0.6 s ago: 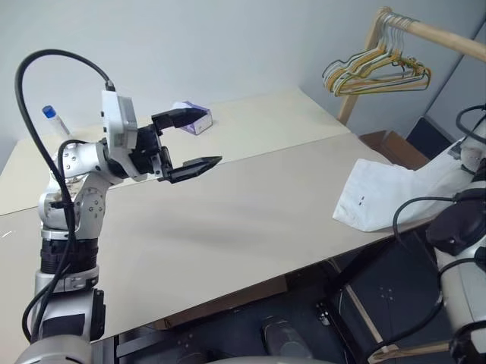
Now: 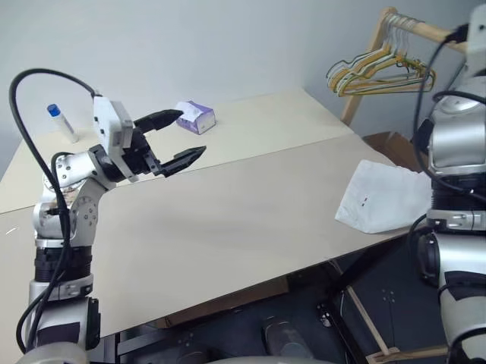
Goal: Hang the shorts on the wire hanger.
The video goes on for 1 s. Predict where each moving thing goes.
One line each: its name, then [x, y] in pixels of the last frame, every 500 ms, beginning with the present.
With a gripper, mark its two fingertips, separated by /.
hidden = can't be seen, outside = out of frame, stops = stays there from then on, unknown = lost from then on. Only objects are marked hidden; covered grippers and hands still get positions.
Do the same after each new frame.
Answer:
left gripper: [184, 112]/[207, 147] [158, 144]/[183, 171] [153, 165]/[178, 188]
right gripper: outside [330, 113]/[361, 72] [285, 181]/[301, 152]

